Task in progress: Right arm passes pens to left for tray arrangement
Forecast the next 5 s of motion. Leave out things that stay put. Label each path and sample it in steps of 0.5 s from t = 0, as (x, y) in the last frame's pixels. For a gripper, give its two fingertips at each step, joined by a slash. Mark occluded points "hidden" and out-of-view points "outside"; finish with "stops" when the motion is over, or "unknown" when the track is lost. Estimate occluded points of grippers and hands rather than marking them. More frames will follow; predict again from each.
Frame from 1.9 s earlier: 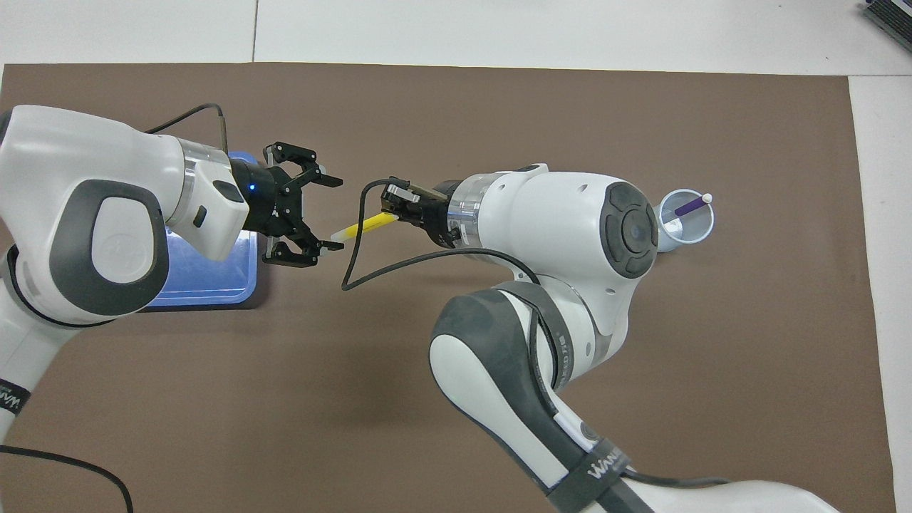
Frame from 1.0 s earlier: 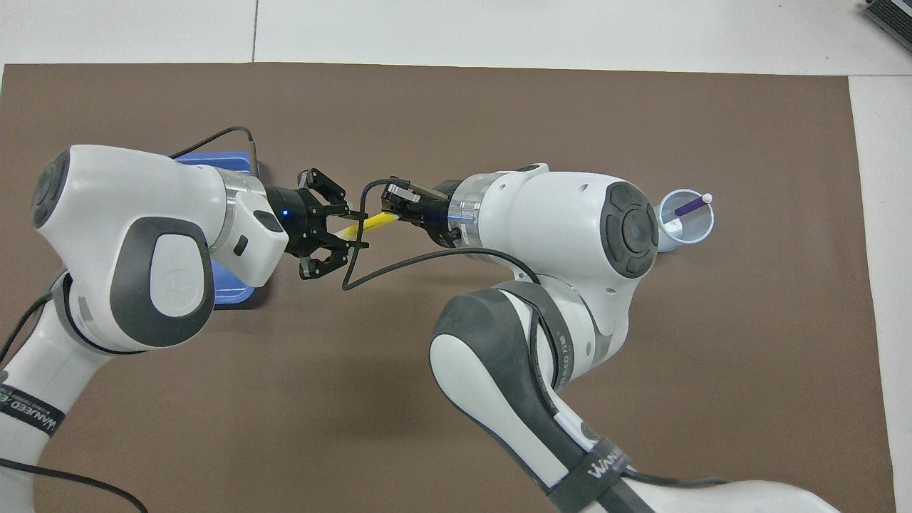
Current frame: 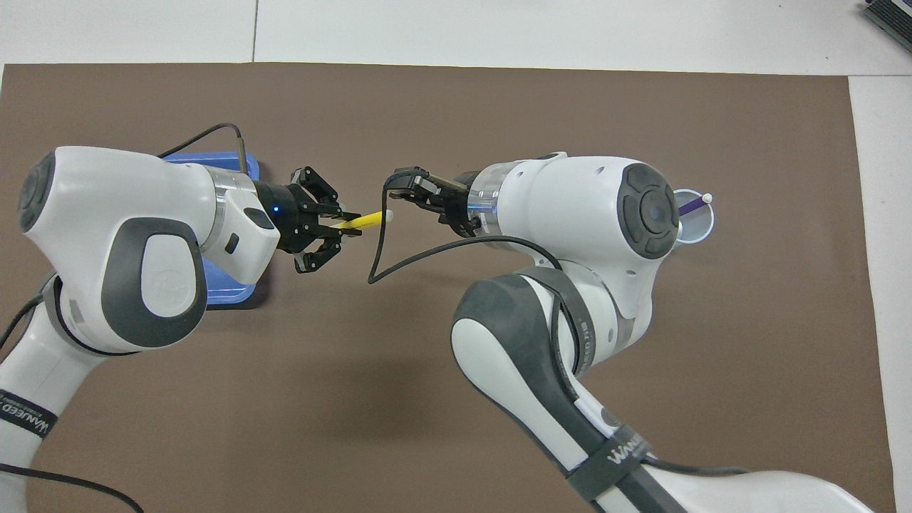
yellow pen: (353, 224) (298, 223) (257, 225) (193, 235) (163, 245) (150, 244) (147, 239) (151, 226) stops
robot's left gripper: (355, 229)/(354, 217) (287, 228)/(285, 217) (235, 237)/(229, 230) (199, 243)/(189, 240) (171, 253)/(160, 252) (159, 249)/(148, 250) (154, 244)/(144, 245) stops
robot's right gripper: (437, 214)/(395, 192) (565, 190)/(510, 178) (697, 171)/(641, 180) (736, 181)/(688, 201) (720, 190)/(687, 208) (716, 194)/(690, 208) (716, 194)/(690, 208) (717, 193)/(692, 207) (709, 197)/(699, 203) (717, 190)/(707, 195) (729, 179)/(719, 184)

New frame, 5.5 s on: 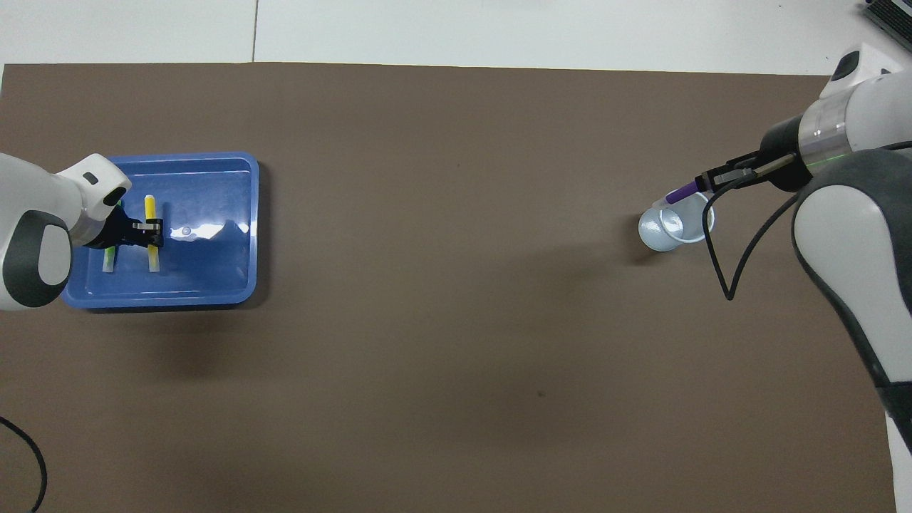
purple pen: (685, 190) (616, 199) (560, 200) (476, 204) (441, 203) (421, 204) (399, 204) (378, 210) (362, 217) stops
robot's left gripper: (157, 239)/(147, 240) (159, 241)/(149, 242) (167, 237)/(136, 240) (158, 222)/(122, 225) (172, 209)/(126, 209) (186, 193)/(145, 195) (209, 200)/(174, 178) (253, 205)/(234, 161) (275, 210)/(272, 155) (327, 228)/(329, 175) (344, 242)/(348, 195)
robot's right gripper: (712, 180)/(702, 184) (640, 191)/(630, 191) (572, 198)/(561, 195) (498, 205)/(488, 198) (466, 205)/(457, 197) (434, 201)/(426, 193) (405, 208)/(397, 200) (386, 219)/(377, 211) (376, 221)/(367, 214) stops

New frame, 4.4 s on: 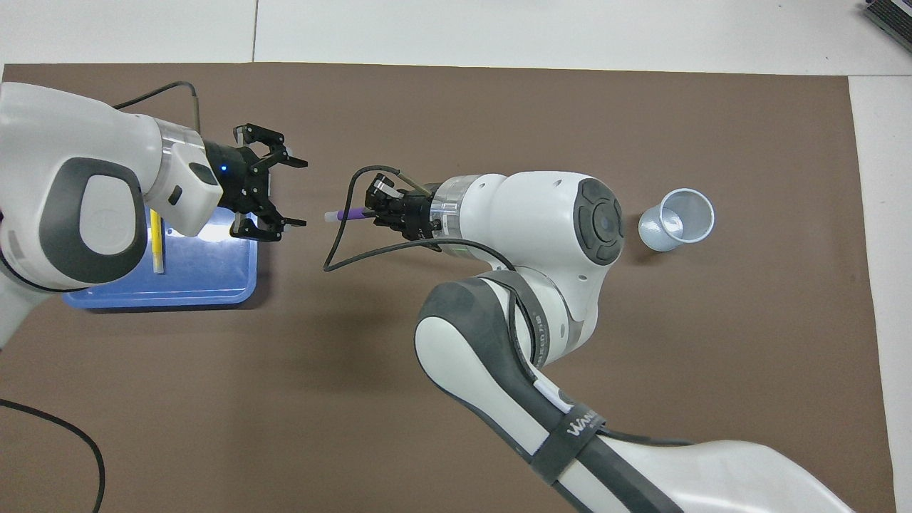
purple pen: (365, 212) (365, 212) (365, 212) (359, 214) (357, 215) (338, 214) (281, 206) (235, 218) (185, 235) (188, 252) (182, 250)
robot's left gripper: (313, 223)/(315, 169) (345, 243)/(349, 194) (350, 233)/(352, 202) (352, 219)/(352, 208) (353, 220)/(354, 209) (346, 218)/(347, 207) (287, 210)/(284, 200) (236, 230)/(231, 222) (188, 243)/(179, 238) (197, 260)/(186, 259) (187, 255)/(176, 255)
robot's right gripper: (377, 215)/(369, 208) (377, 215)/(369, 208) (377, 215)/(369, 208) (376, 217)/(367, 210) (382, 220)/(364, 205) (453, 213)/(405, 178) (605, 197)/(552, 176) (724, 199)/(668, 192) (778, 221)/(713, 218) (797, 221)/(731, 223) (790, 221)/(724, 224)

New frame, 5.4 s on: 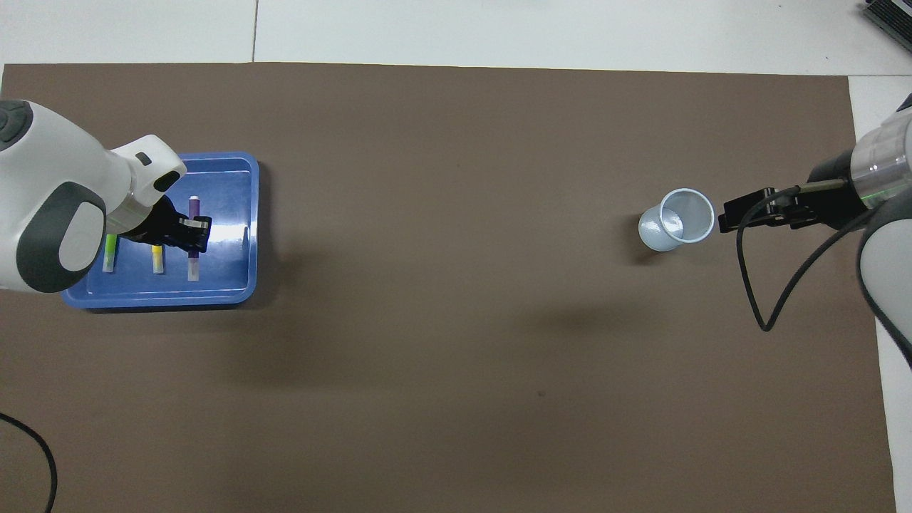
purple pen: (194, 238) (199, 229) (208, 232) (215, 236) stops
robot's left gripper: (201, 245)/(191, 245) (212, 235)/(203, 236) (215, 236)/(205, 237) (223, 243)/(214, 243) (225, 243)/(213, 244) (231, 231)/(182, 235) (217, 212)/(164, 216) (216, 199)/(158, 202) (212, 195)/(152, 198) (207, 195)/(145, 201) (153, 203)/(80, 210)
robot's right gripper: (790, 221)/(724, 224) (790, 221)/(724, 224) (790, 221)/(724, 224) (789, 221)/(723, 225) (789, 221)/(723, 225) (789, 221)/(723, 225) (789, 221)/(723, 225) (800, 224)/(732, 229) (799, 224)/(730, 229) (801, 224)/(732, 229) (828, 244)/(754, 249)

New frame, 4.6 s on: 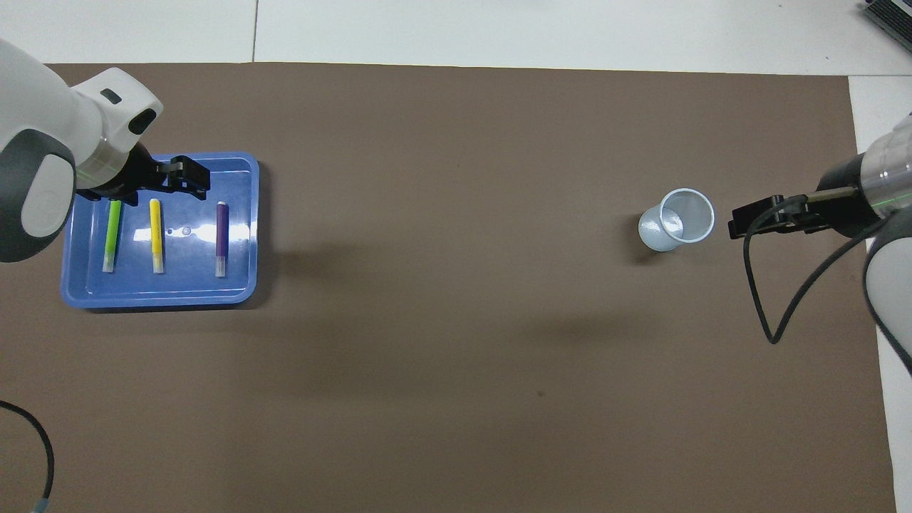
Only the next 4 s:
robot's left gripper: (199, 191)/(135, 197) (136, 217)/(60, 225) (86, 251)/(3, 255) (87, 251)/(4, 245) (89, 235)/(6, 227) (72, 233)/outside stops
robot's right gripper: (803, 225)/(734, 230) (831, 244)/(757, 249) stops

